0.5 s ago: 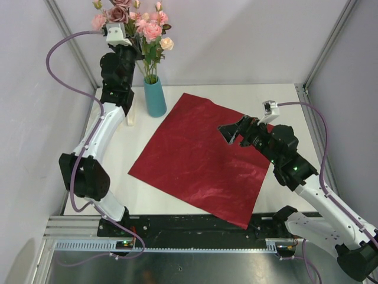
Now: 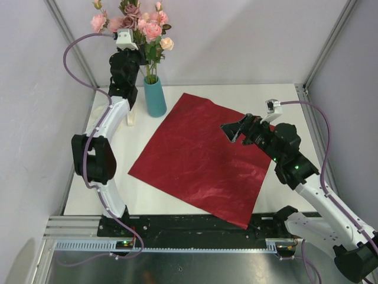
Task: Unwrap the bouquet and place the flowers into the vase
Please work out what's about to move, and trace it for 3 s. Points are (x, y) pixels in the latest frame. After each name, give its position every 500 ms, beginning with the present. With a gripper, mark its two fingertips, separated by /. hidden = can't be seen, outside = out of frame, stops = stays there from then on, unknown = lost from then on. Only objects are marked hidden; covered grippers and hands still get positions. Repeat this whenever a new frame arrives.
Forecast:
dusty mauve rose stem: (136, 37) (138, 40) (140, 43) (142, 46) stops
cream rose stem: (161, 56) (165, 59) (170, 62) (173, 64) (176, 62) (178, 60) (178, 60)
robot's left gripper: (143, 43)/(143, 43) (149, 56)/(149, 56) (146, 73)/(157, 73) (138, 81)/(156, 81) (143, 103)/(160, 104) (153, 135)/(168, 141) (152, 135)/(168, 141)
robot's right gripper: (222, 125)/(237, 125) (219, 125)/(233, 126) (220, 126)/(233, 127) (220, 130)/(233, 132) (234, 131)/(248, 136) (234, 137)/(250, 142) (234, 136)/(249, 141)

